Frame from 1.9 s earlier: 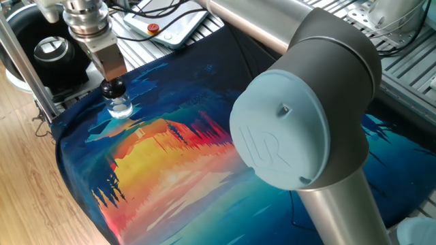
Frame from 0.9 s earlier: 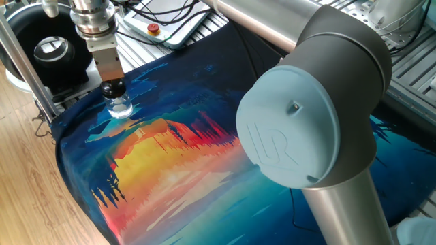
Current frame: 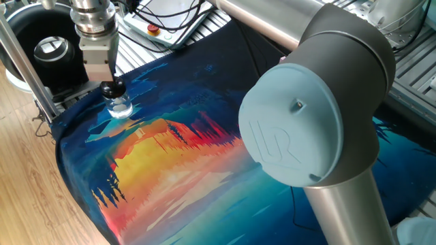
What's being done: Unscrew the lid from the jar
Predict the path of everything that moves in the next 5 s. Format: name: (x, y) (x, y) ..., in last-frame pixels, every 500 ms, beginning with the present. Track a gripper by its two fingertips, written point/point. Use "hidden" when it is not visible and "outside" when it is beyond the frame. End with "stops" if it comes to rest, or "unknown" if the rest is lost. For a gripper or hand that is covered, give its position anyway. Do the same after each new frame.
clear glass jar with black lid: (116, 96) (116, 96) (116, 96) (117, 96) (117, 95) (116, 95) (117, 94) (119, 93) (120, 92) (121, 91) (122, 89)
gripper: (110, 85)/(113, 73) (107, 84)/(114, 73) (107, 82)/(119, 73) (102, 82)/(117, 75) (111, 79)/(119, 76) (108, 79)/(116, 76) (110, 81)/(118, 78) (113, 79)/(120, 75) stops

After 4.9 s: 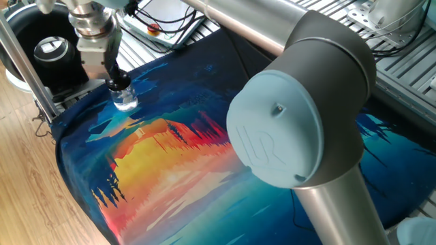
gripper: (114, 76)/(116, 70) (117, 73)/(117, 66) (113, 73)/(111, 67) (110, 75)/(107, 70) (109, 77)/(105, 73) (115, 79)/(105, 70) (115, 82)/(104, 74) (111, 78)/(103, 68) (105, 73)/(104, 62) (98, 74)/(102, 62) (98, 77)/(104, 65)

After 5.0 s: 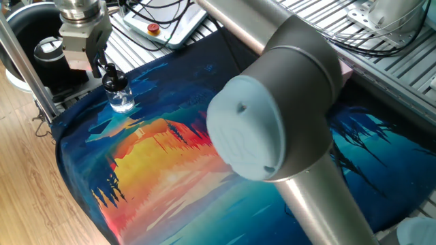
gripper: (99, 77)/(105, 65) (101, 75)/(108, 64) (103, 73)/(111, 62) (107, 75)/(114, 64) (109, 74)/(113, 68) (109, 76)/(113, 70) (111, 77)/(114, 71) (112, 76)/(115, 70) (113, 75)/(115, 70) (114, 76)/(114, 70) (113, 76)/(112, 70)

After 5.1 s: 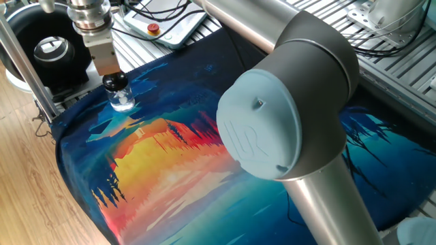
gripper: (112, 76)/(110, 70) (108, 79)/(105, 73) (109, 79)/(104, 75) (114, 82)/(102, 74) (113, 79)/(102, 72) (113, 74)/(103, 66) (115, 70)/(108, 60) (118, 71)/(116, 60) (112, 72)/(115, 62) (107, 73)/(113, 63) (105, 78)/(112, 68)

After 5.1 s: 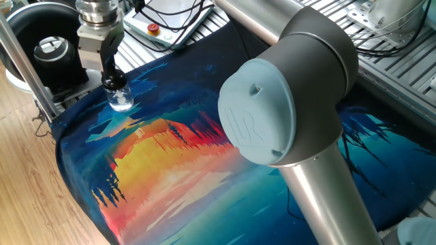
gripper: (106, 78)/(112, 68) (107, 79)/(114, 69) (107, 80)/(114, 70) (109, 77)/(113, 72) (110, 77)/(113, 72) (111, 77)/(114, 72) (114, 76)/(116, 71) (116, 76)/(117, 71) (113, 76)/(112, 71) (110, 77)/(107, 72) (109, 76)/(104, 72)

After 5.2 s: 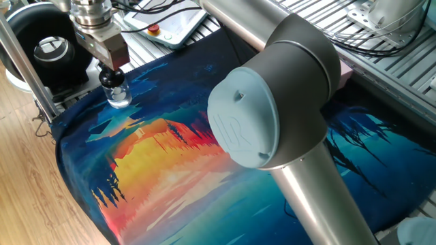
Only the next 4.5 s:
gripper: (109, 76)/(104, 72) (113, 76)/(102, 69) (113, 74)/(103, 66) (118, 67)/(112, 58) (122, 70)/(120, 60) (119, 77)/(124, 68) (109, 77)/(118, 68) (103, 75)/(115, 66) stops

